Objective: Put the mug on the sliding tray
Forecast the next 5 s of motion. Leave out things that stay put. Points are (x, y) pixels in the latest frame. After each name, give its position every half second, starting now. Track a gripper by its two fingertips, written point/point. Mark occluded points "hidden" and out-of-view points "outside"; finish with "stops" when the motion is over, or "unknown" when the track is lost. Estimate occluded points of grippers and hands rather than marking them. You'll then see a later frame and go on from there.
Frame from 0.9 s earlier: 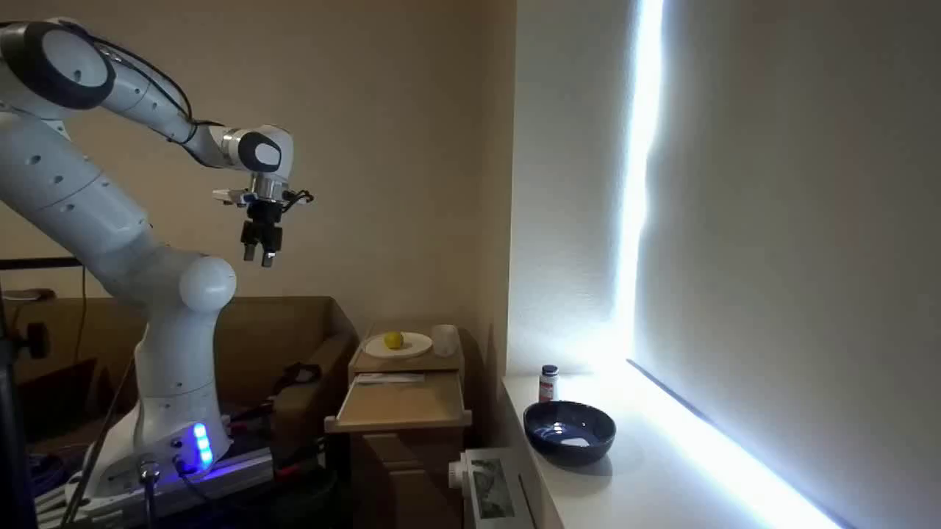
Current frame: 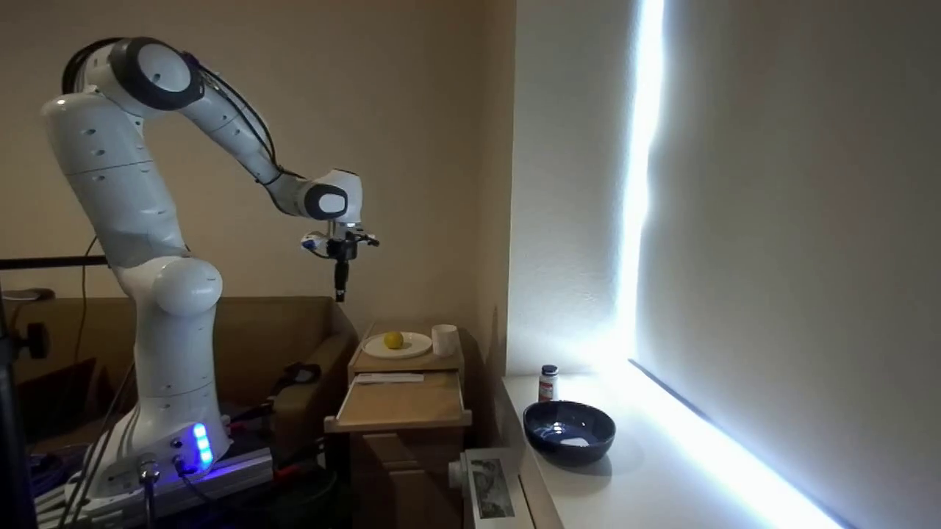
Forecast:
gripper: (341, 301)/(341, 292) (350, 304)/(355, 295) (380, 317)/(394, 307) (384, 319)/(398, 309) (404, 326)/(424, 315) (409, 328)/(428, 317) (419, 336)/(438, 324) (419, 337)/(438, 326) (421, 341)/(440, 329) (424, 341)/(436, 334) (432, 340)/(434, 339)

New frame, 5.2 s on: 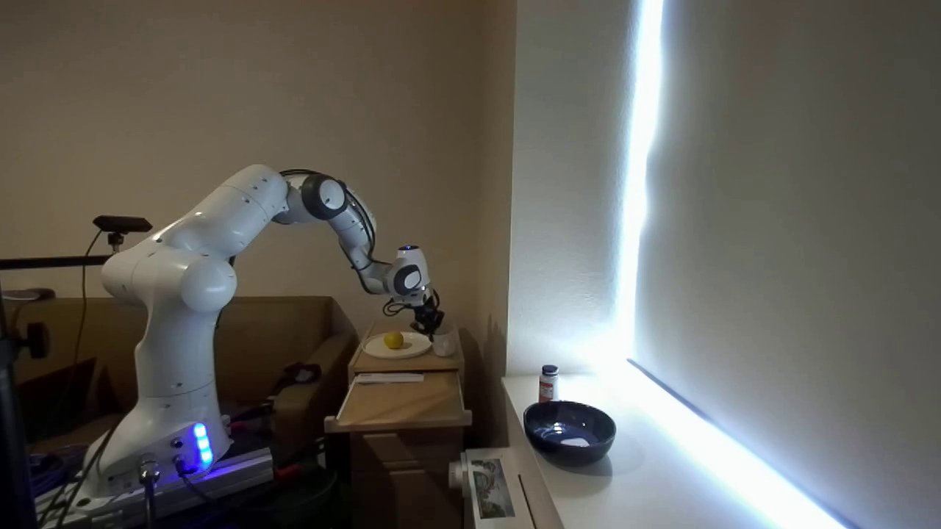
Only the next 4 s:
white translucent mug: (444, 342) (444, 338) (423, 338) (400, 338) (385, 355) (374, 374) (373, 384) stops
gripper: (433, 341)/(434, 340) (435, 337)/(436, 336) (413, 328)/(414, 328) (391, 334)/(393, 334) (380, 352)/(381, 351) (364, 371)/(366, 371) (358, 381)/(360, 380) (351, 383)/(368, 376) (357, 352)/(381, 338)

